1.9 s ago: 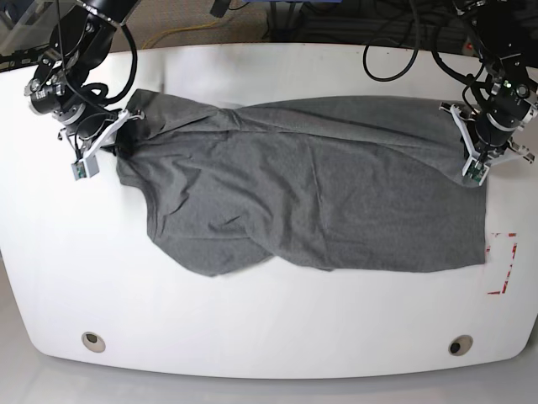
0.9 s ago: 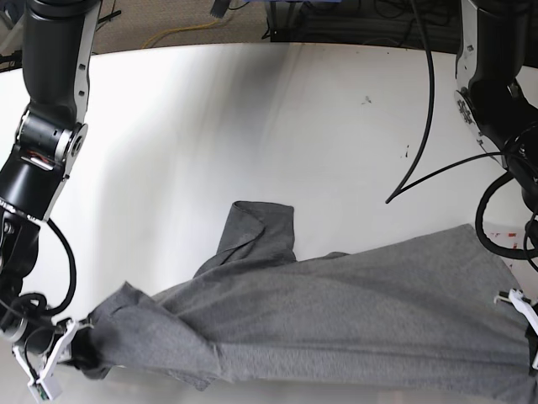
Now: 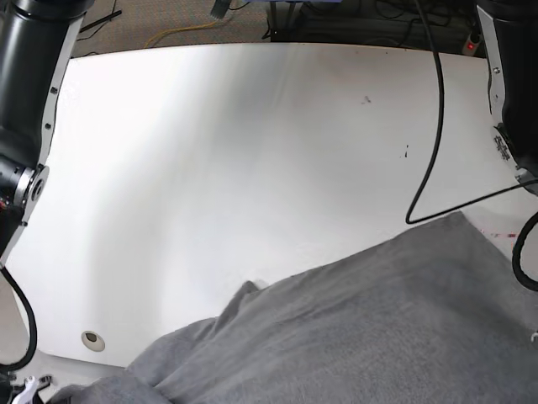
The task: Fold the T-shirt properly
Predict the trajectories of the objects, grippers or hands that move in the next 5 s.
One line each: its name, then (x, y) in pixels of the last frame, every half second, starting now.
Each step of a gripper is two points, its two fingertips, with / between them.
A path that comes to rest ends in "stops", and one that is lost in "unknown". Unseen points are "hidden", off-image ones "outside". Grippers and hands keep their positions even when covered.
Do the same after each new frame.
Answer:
grey T-shirt: (346, 343) (326, 284) (275, 233) (260, 200) (263, 201) (287, 236) (323, 285) (343, 336) (333, 332) (299, 278) (285, 227)
robot's left gripper: outside (514, 339)/(513, 339) (464, 255)/(463, 254) (434, 150)/(433, 149) (440, 172)/(439, 171) (438, 255)/(437, 254) (494, 361)/(493, 360) outside outside (499, 319)/(498, 318) (465, 191)/(463, 190)
robot's right gripper: outside (83, 308)/(82, 308) (97, 233)/(96, 233) (100, 166)/(100, 166) (107, 174)/(106, 174) (108, 255)/(107, 255) (101, 352)/(100, 352) outside (86, 402)/(85, 402) (98, 299)/(96, 299) (106, 219)/(105, 219)

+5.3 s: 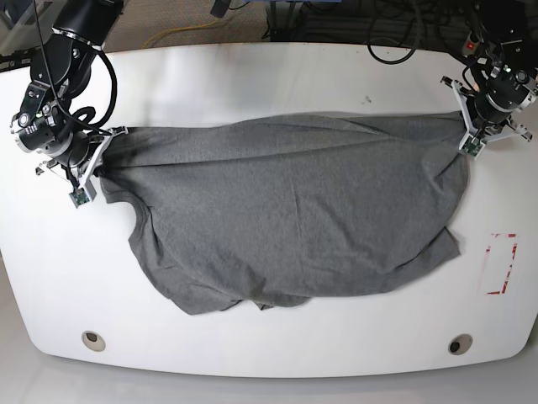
grey T-shirt: (289, 207) (295, 176) (295, 174) (294, 187) (296, 230) (330, 314) (320, 318) (299, 300) (281, 252) (284, 203) (298, 167)
robot's left gripper: (471, 139)/(470, 138) (487, 101)/(486, 100) (496, 105)/(495, 105) (478, 175)/(477, 174) (454, 293)/(453, 292) (505, 400)/(504, 399) outside outside (481, 277)/(480, 277) (472, 151)/(471, 151) (488, 100)/(487, 100)
robot's right gripper: (103, 175)/(102, 175) (109, 130)/(108, 130) (114, 121)/(113, 121) (116, 170)/(115, 171) (95, 261)/(94, 261) (83, 364)/(82, 364) outside (73, 324)/(72, 324) (86, 223)/(85, 223) (99, 149)/(98, 150) (108, 111)/(107, 111)

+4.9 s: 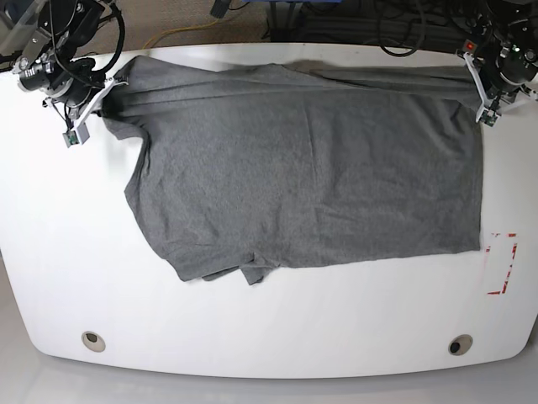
grey T-shirt: (298, 167) (299, 168) (296, 170) (293, 172) (292, 175) (294, 178) stops
robot's left gripper: (489, 99)/(488, 98) (502, 121)/(501, 121) (502, 149)/(501, 149) (499, 148)/(497, 148) (487, 145)/(487, 144) (482, 165)/(481, 165) (479, 180)/(458, 169) (478, 184)/(456, 171) (471, 149)/(450, 135) (465, 142)/(444, 130) (466, 143)/(445, 130)
robot's right gripper: (106, 114)/(105, 114) (111, 110)/(110, 111) (105, 136)/(105, 136) (95, 116)/(94, 116) (101, 107)/(100, 107) (108, 143)/(107, 143) (107, 159)/(92, 150) (119, 99)/(102, 92) (166, 100)/(148, 96) (177, 102)/(171, 101) (159, 95)/(158, 95)

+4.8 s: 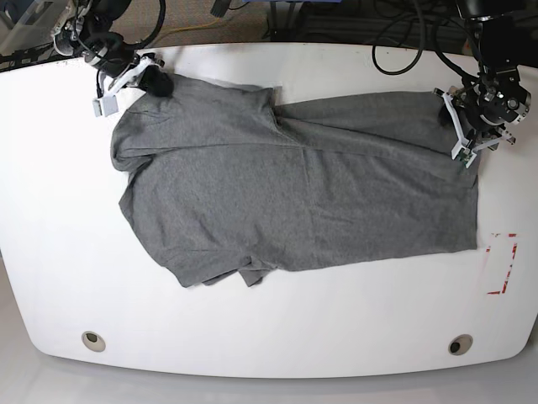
grey T-shirt: (295, 179) (295, 181) (302, 186) (304, 188) (304, 188) (301, 186) (296, 182) (292, 175) (295, 155) (290, 147) (288, 146)
robot's left gripper: (465, 143)/(445, 130) (470, 143)/(450, 130) (472, 143)/(452, 130) (472, 143)/(452, 130) (490, 165)/(468, 156) (496, 131)/(474, 126) (478, 124)/(465, 120) (485, 121)/(481, 119) (491, 115)/(487, 113) (516, 124)/(499, 118) (495, 152)/(472, 144)
robot's right gripper: (167, 94)/(166, 94) (142, 127)/(141, 127) (150, 185)/(150, 185) (137, 204)/(122, 204) (143, 146)/(117, 148) (147, 154)/(124, 155) (141, 154)/(140, 154) (124, 118)/(123, 118) (136, 82)/(134, 83) (128, 83)/(112, 84) (132, 101)/(106, 104)

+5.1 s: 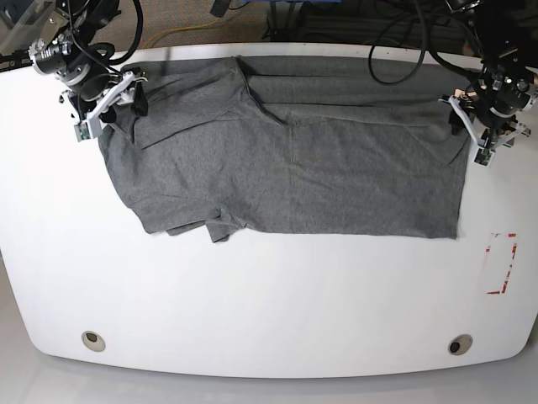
grey T-shirt: (288, 146) (288, 146) (288, 146) (288, 146) (282, 148) (275, 147) (275, 147) (275, 147) (272, 152) (289, 153) (282, 152)
robot's left gripper: (483, 151)/(460, 143) (469, 169)/(446, 160) (469, 156)/(447, 148) (461, 154)/(455, 151) (467, 153)/(467, 153) (479, 151)/(479, 151) (485, 165)/(460, 156) (448, 158)/(424, 147) (443, 151)/(420, 140) (460, 147)/(438, 136) (468, 165)/(444, 154)
robot's right gripper: (138, 114)/(112, 118) (124, 136)/(97, 139) (123, 129)/(97, 131) (128, 126)/(123, 126) (116, 133)/(115, 133) (106, 123)/(105, 123) (107, 125)/(107, 125) (109, 124)/(108, 124) (99, 120)/(98, 120) (105, 127)/(91, 125) (98, 142)/(74, 141)

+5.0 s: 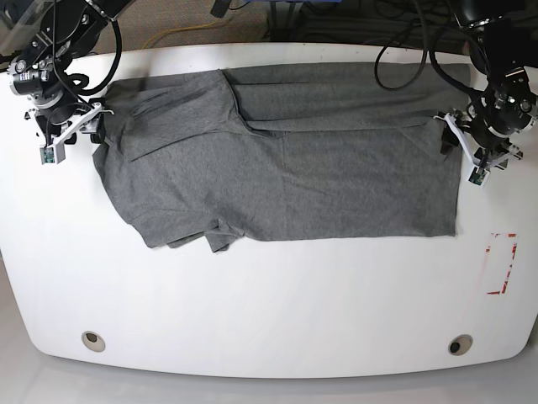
robot's left gripper: (468, 165)/(444, 154) (464, 143)/(440, 131) (461, 123)/(438, 111) (459, 121)/(436, 110) (459, 122)/(436, 111) (459, 123)/(436, 112) (476, 147)/(452, 138) (479, 153)/(454, 145) (481, 163)/(457, 155) (505, 213)/(471, 215) (491, 226)/(461, 237)
robot's right gripper: (98, 142)/(74, 141) (120, 144)/(96, 145) (139, 137)/(118, 136) (148, 138)/(138, 139) (127, 166)/(126, 166) (128, 174)/(108, 175) (113, 204)/(94, 203) (131, 239)/(114, 238) (165, 237)/(149, 236) (163, 239)/(161, 238) (165, 237)/(165, 237)

